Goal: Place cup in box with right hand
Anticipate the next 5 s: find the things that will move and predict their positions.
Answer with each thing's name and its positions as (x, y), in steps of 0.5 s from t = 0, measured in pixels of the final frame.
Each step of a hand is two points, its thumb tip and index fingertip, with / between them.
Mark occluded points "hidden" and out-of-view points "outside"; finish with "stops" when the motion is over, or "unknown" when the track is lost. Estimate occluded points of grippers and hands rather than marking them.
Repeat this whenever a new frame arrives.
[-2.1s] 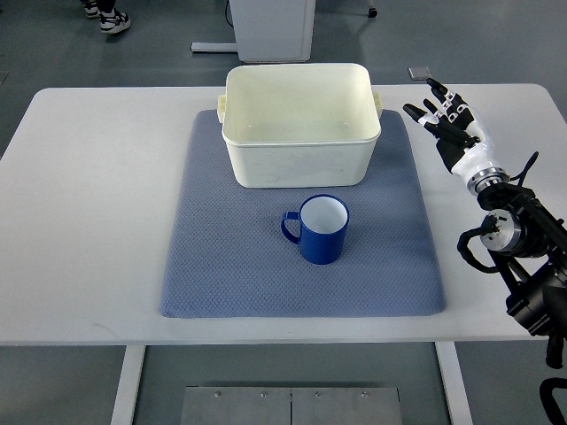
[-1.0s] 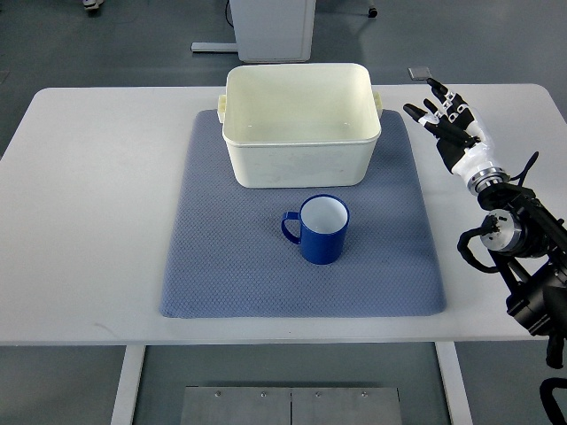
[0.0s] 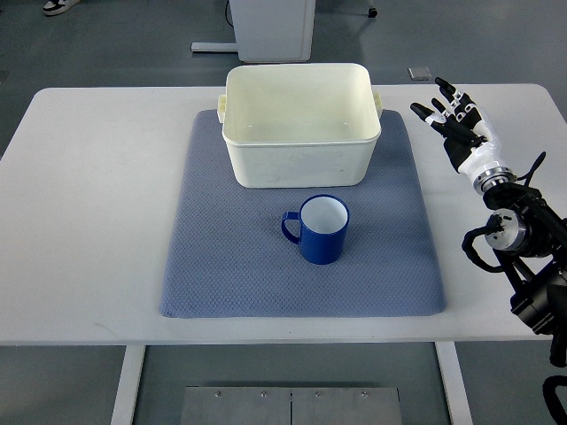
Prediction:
black and white robot hand: (412, 106)/(437, 79) (405, 89)/(430, 57) (386, 56)/(407, 8) (347, 78)/(357, 13) (323, 136)/(322, 64) (299, 194)/(288, 115) (306, 210)/(297, 134) (312, 228)/(304, 156) (312, 236)/(305, 166) (315, 242)/(310, 172) (314, 250)/(310, 181)

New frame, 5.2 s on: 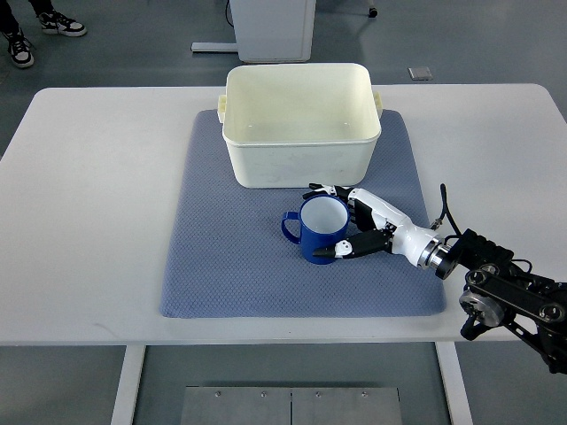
blue enamel mug: (321, 229) (321, 228) (321, 218) (365, 180) (391, 100) (373, 65) (351, 58) (344, 76) (337, 103) (331, 137) (329, 149)
black and white robot hand: (314, 253)/(310, 185) (312, 248)/(304, 196) (312, 233)/(305, 184) (354, 199)/(346, 143) (378, 118)/(374, 58) (355, 76)/(360, 20) (330, 63)/(351, 15) (324, 81)/(344, 37) (319, 98)/(337, 53) (315, 114)/(329, 63) (331, 111)/(345, 58)

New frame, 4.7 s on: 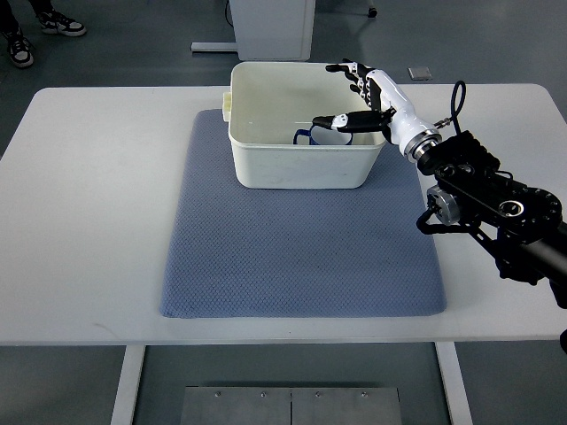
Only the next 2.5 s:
black and white robot hand: (314, 120)/(326, 67) (342, 105)/(357, 52) (374, 91)/(393, 41) (408, 90)/(432, 53) (414, 95)/(441, 70) (413, 97)/(439, 78)

